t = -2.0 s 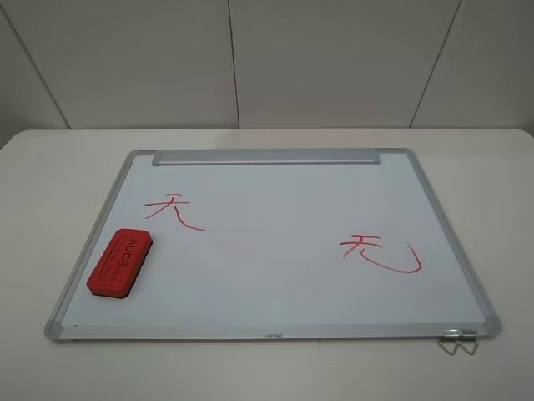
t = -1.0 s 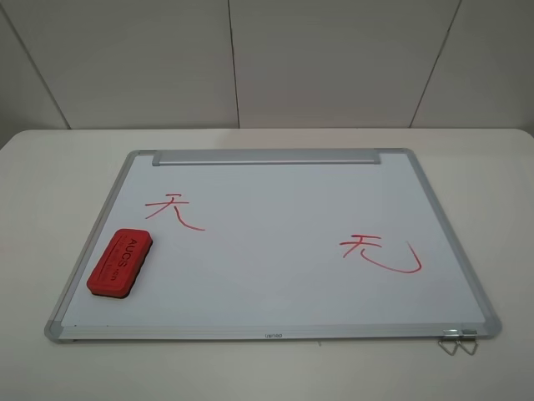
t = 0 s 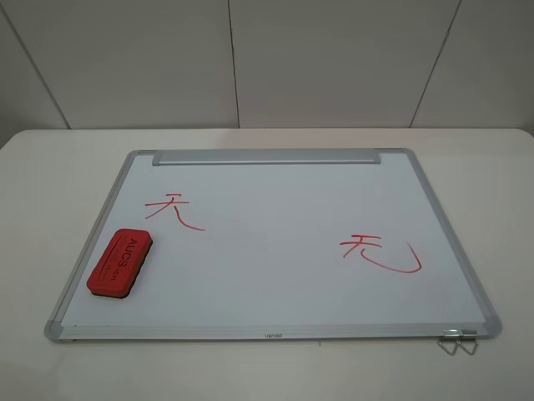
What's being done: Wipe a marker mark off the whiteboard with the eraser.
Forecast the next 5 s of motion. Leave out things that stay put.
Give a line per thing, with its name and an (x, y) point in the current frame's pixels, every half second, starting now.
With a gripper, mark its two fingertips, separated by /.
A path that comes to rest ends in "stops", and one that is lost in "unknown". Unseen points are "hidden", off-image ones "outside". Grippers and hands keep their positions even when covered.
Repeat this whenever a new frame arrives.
red whiteboard eraser: (119, 263) (119, 263) (119, 263) (119, 263) (119, 263) (119, 263) (119, 263) (119, 263) (121, 252) (125, 232) (138, 205)
black robot gripper: outside outside (79, 231)/(136, 242) (85, 238)/(140, 249) (89, 250)/(144, 260) (95, 252)/(148, 262) (96, 256)/(148, 266) (96, 260)/(146, 270) (98, 252)/(145, 262) (104, 231)/(146, 241) (119, 204)/(157, 213)

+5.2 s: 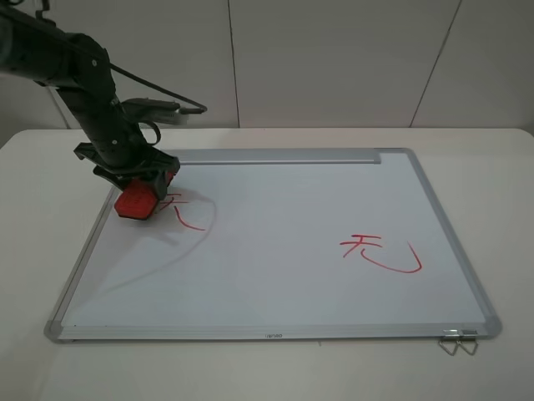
red whiteboard eraser: (144, 192) (152, 198) (155, 200) (206, 212) (236, 219) (210, 208) (166, 193) (161, 192) (198, 206) (222, 228) (210, 217)
black robot gripper: (126, 191)/(162, 200) (134, 197)/(169, 206) (137, 200)/(172, 208) (188, 208)/(221, 220) (218, 215)/(250, 228) (192, 205)/(225, 217) (147, 192)/(181, 200) (142, 191)/(176, 200) (180, 204)/(214, 215) (202, 225)/(239, 238) (189, 215)/(229, 227)

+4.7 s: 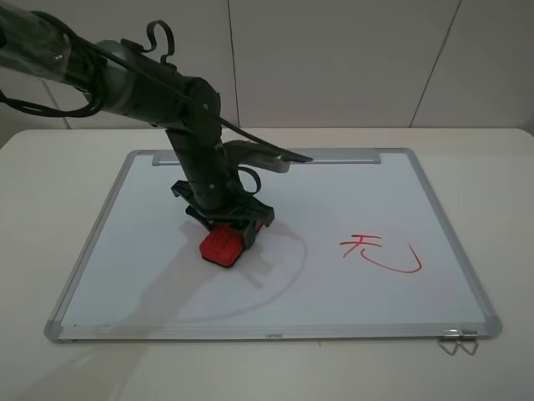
red whiteboard eraser: (231, 238) (193, 201) (140, 233) (119, 257) (114, 271) (119, 271) stops
black robot gripper: (211, 234)/(249, 247) (171, 200)/(213, 210) (116, 233)/(164, 241) (95, 257)/(143, 264) (89, 271)/(138, 278) (90, 270)/(148, 275) (101, 228)/(158, 231) (63, 177)/(126, 177) (0, 132)/(26, 131) outside outside

